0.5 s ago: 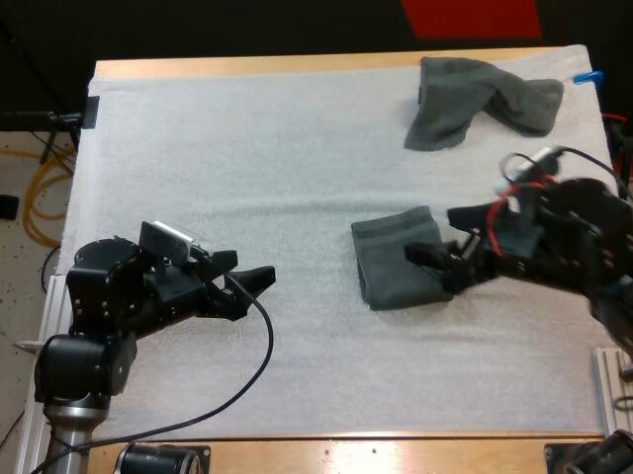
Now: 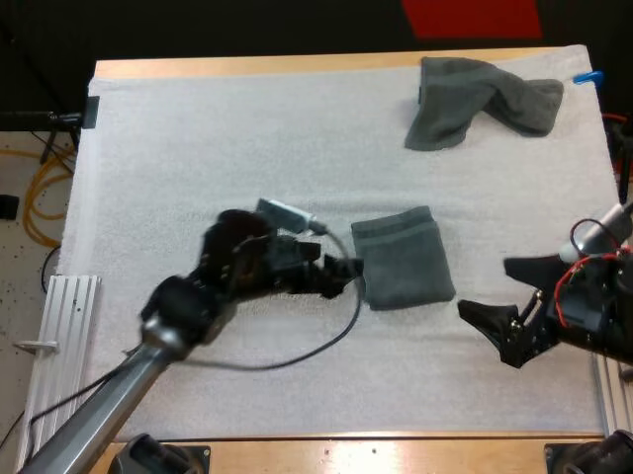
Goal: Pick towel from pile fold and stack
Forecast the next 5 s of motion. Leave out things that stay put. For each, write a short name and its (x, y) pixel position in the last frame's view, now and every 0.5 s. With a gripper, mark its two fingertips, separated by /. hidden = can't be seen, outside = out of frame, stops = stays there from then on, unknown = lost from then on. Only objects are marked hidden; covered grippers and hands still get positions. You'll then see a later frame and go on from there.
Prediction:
folded dark gray towel: (402, 260) (402, 260) (402, 260) (382, 259) (331, 260) (193, 267) (171, 270) stops
robot's left gripper: (330, 252)/(367, 259) (355, 265)/(391, 254) (373, 269)/(407, 253) (399, 276)/(420, 268) (327, 259)/(329, 259) (178, 260)/(180, 260) (133, 261)/(167, 257) (81, 205)/(125, 200) (167, 192)/(212, 195) (104, 210)/(154, 209) (25, 306)/(85, 297)
robot's right gripper: (461, 305)/(501, 253) (498, 313)/(548, 269) (508, 304)/(563, 263) (509, 303)/(565, 267) (490, 306)/(541, 267) (457, 291)/(502, 252) (455, 288)/(500, 250) (456, 287)/(501, 249) (508, 227)/(567, 203) (568, 223)/outside (601, 242)/outside

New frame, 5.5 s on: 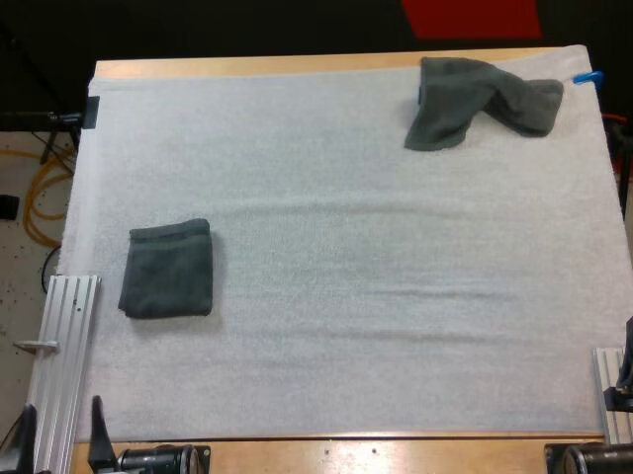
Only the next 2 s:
robot's left gripper: (23, 423)/(86, 413) (51, 442)/(109, 433) (88, 364)/(137, 357) (111, 357)/(156, 351) (111, 357)/(156, 351)
robot's right gripper: (630, 325)/outside (619, 337)/outside (576, 332)/outside (563, 332)/(631, 316) (563, 331)/(631, 317)

